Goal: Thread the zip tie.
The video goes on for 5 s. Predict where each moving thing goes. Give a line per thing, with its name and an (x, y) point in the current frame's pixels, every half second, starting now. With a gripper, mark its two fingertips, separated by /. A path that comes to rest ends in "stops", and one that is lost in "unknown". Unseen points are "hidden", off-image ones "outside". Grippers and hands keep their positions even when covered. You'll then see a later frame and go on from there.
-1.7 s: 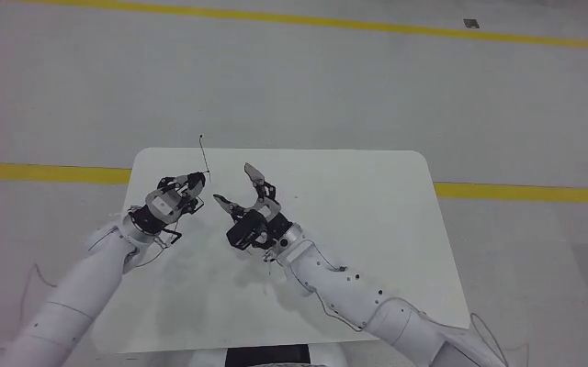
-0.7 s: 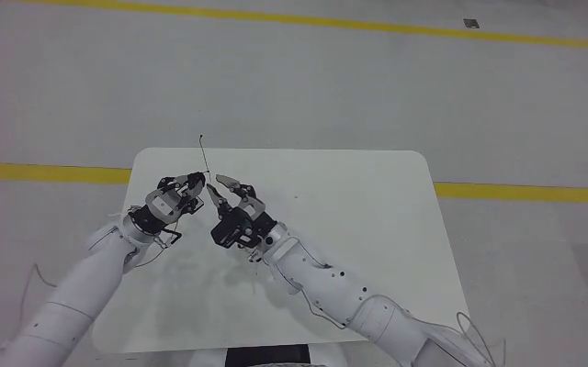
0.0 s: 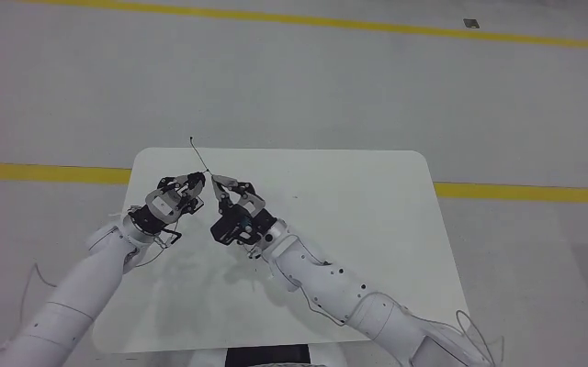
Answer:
long black zip tie: (201, 160) (203, 166) (207, 169) (213, 171) (219, 172) (223, 173) (224, 173) (223, 176) (222, 180) stops
right gripper: (211, 177)/(212, 175) (219, 174)/(219, 173) (225, 173)/(226, 172) (230, 173)/(232, 172) (237, 173)/(238, 172) (241, 175)/(242, 174) (242, 176)/(244, 175) (240, 185)/(245, 180) (236, 195)/(245, 185) (232, 206)/(245, 191) (225, 202)/(237, 187)

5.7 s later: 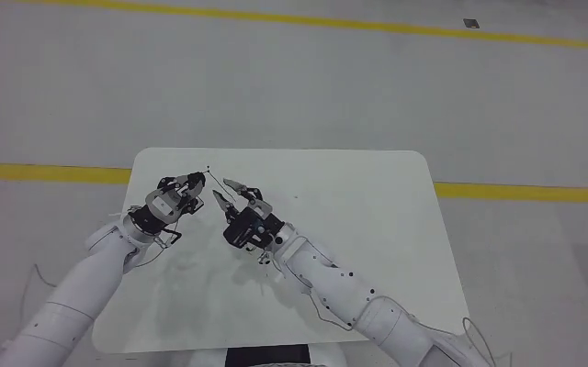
long black zip tie: (220, 184) (219, 183) (220, 183) (224, 180) (230, 174) (231, 172) (224, 183) (226, 183) (227, 190) (231, 194) (231, 194)
right gripper: (213, 190)/(223, 179) (217, 182)/(218, 181) (218, 182)/(219, 181) (224, 180)/(225, 179) (233, 176)/(234, 175) (250, 173)/(251, 172) (263, 180)/(285, 167) (270, 190)/(316, 162) (315, 170)/(355, 163) (320, 168)/(355, 163) (320, 168)/(355, 163)

